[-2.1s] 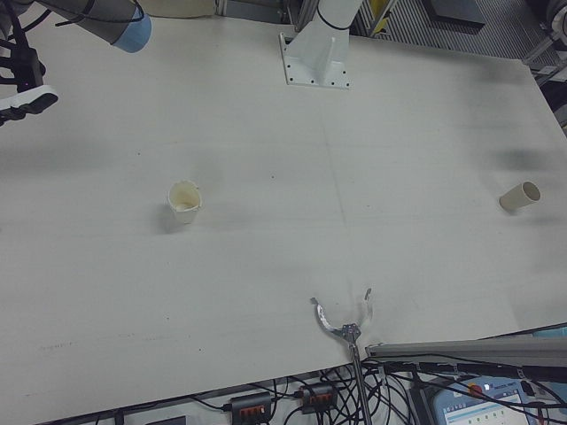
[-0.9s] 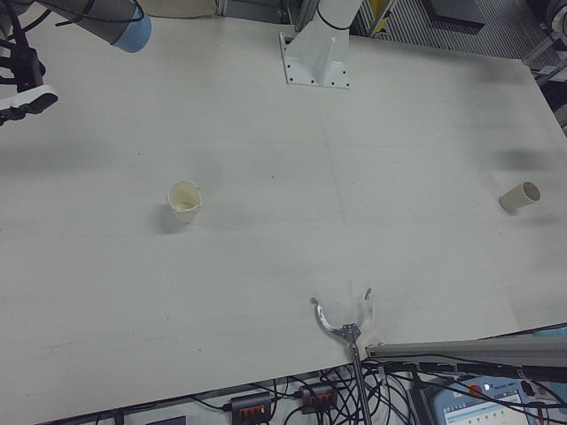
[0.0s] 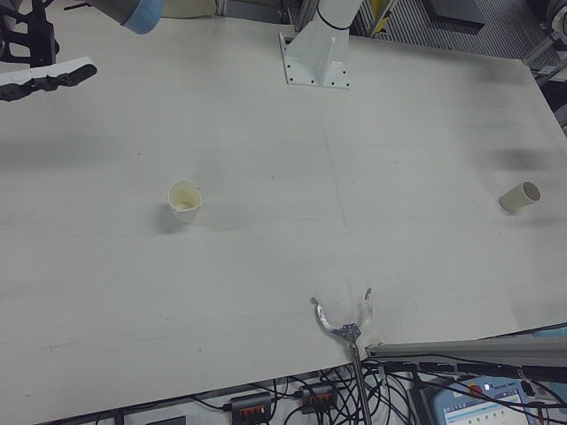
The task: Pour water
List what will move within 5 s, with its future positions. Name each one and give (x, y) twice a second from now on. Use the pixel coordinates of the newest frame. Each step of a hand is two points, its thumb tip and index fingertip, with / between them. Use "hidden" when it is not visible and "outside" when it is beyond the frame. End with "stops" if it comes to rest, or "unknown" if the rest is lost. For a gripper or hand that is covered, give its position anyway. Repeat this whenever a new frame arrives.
left robot hand: (95, 68)/(0, 182) outside outside outside outside outside outside outside (22, 89)/(0, 195) (27, 89)/(0, 195) (30, 90)/(0, 196)

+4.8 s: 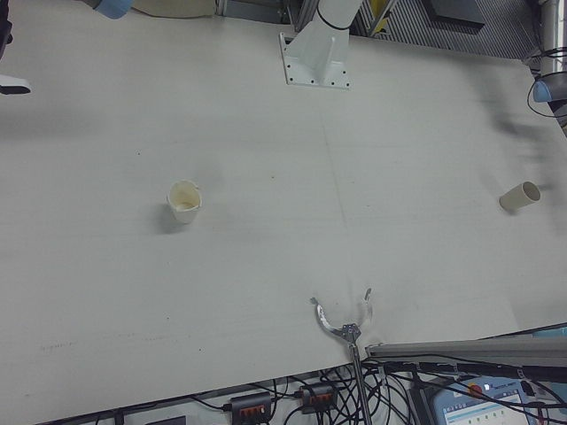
right robot hand: outside outside (561, 162)/(565, 209) (539, 169)/(565, 214) (522, 175)/(565, 220) (517, 177)/(557, 224) (512, 179)/(549, 229) (511, 179)/(546, 230) (510, 180)/(541, 229) (511, 179)/(533, 220) (511, 179)/(524, 210)

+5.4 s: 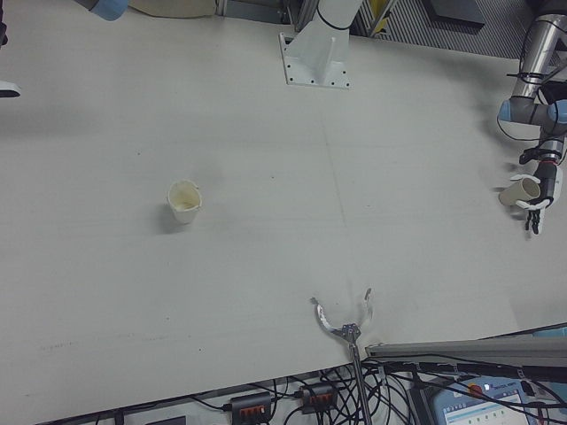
smooth off-white paper cup: (519, 192) (524, 191) (528, 190) (533, 189) stops
left robot hand: (20, 92)/(0, 198) (62, 120)/(28, 219) (105, 148)/(57, 241) (148, 175)/(85, 262) (182, 165)/(131, 244) (196, 166)/(154, 240) (205, 171)/(171, 242) (211, 172)/(181, 238) (212, 175)/(186, 232) (210, 180)/(187, 222) (207, 185)/(188, 212)
right robot hand: (511, 179)/(517, 203) (514, 180)/(521, 202) (516, 181)/(524, 201) (518, 182)/(527, 200) stops

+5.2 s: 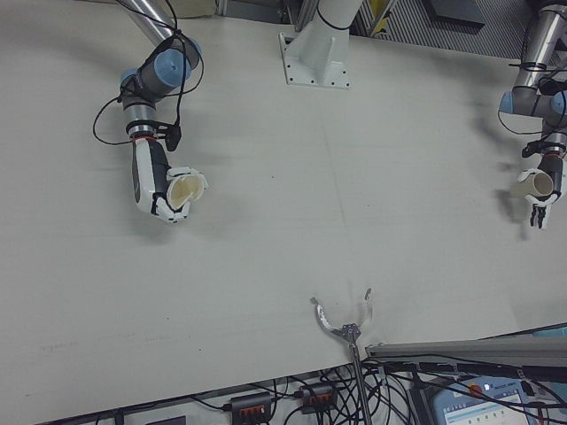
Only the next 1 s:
crumpled white paper cup: (186, 194) (174, 192) (166, 190)
smooth off-white paper cup: (532, 185) (489, 187) (461, 189)
left robot hand: (206, 187)/(188, 208) (195, 188)/(175, 208) (188, 189)/(167, 208)
right robot hand: (518, 180)/(526, 197) (476, 178)/(479, 197) (448, 177)/(449, 197)

